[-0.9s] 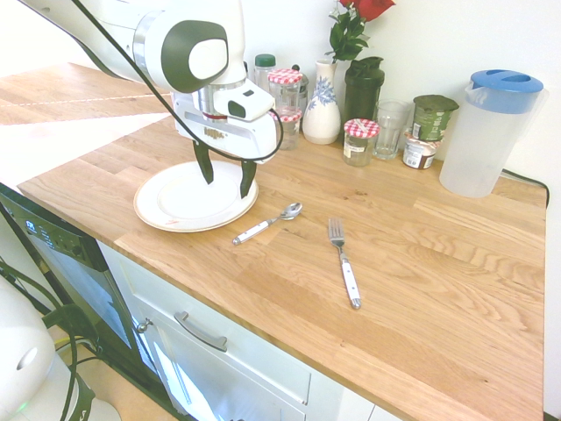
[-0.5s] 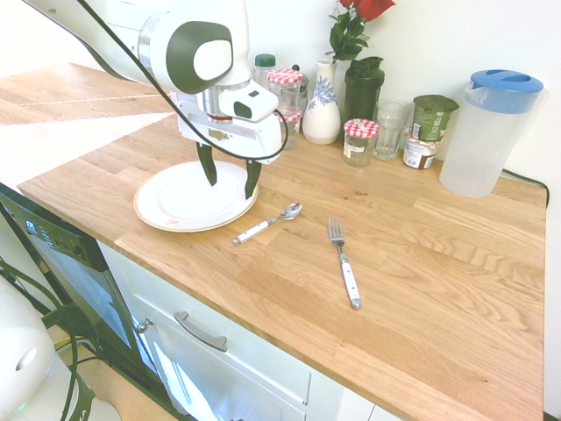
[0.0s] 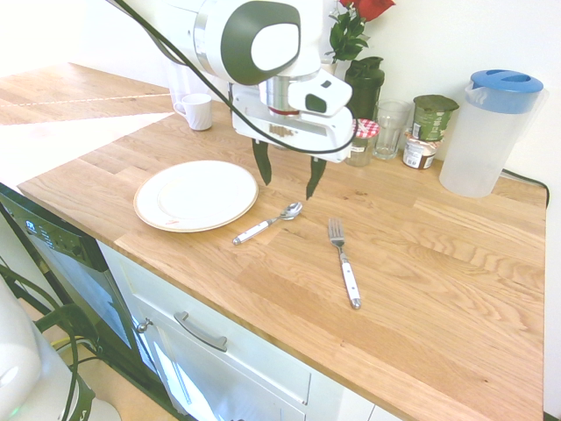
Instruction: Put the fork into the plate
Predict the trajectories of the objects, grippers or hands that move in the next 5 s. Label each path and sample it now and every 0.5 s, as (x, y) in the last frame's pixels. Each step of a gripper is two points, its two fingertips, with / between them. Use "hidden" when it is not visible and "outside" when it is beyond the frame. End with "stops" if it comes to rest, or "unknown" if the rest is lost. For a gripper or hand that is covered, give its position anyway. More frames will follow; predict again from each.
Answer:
white-handled fork: (345, 261) (345, 261) (345, 261) (345, 261) (345, 261) (346, 261) (348, 261) (356, 260) (361, 241) (335, 188) (275, 155)
gripper: (310, 194)/(272, 181) (356, 224)/(312, 208) (364, 249)/(317, 231) (366, 269)/(318, 252) (374, 286)/(327, 268) (376, 288)/(330, 270) (367, 286)/(337, 274) (356, 282)/(347, 278) (354, 262)/(350, 261) (336, 212)/(331, 210) (270, 168)/(266, 167)

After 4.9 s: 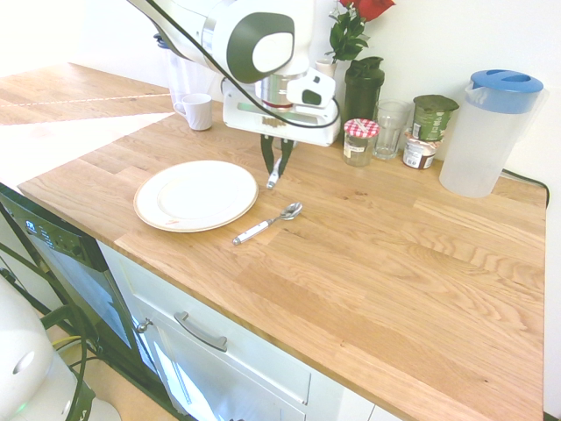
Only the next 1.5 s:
white-handled fork: (282, 154) (225, 158) (208, 175) (204, 187)
gripper: (278, 172)/(274, 171) (223, 165)/(219, 165) (201, 187)/(197, 186) (198, 200)/(194, 199)

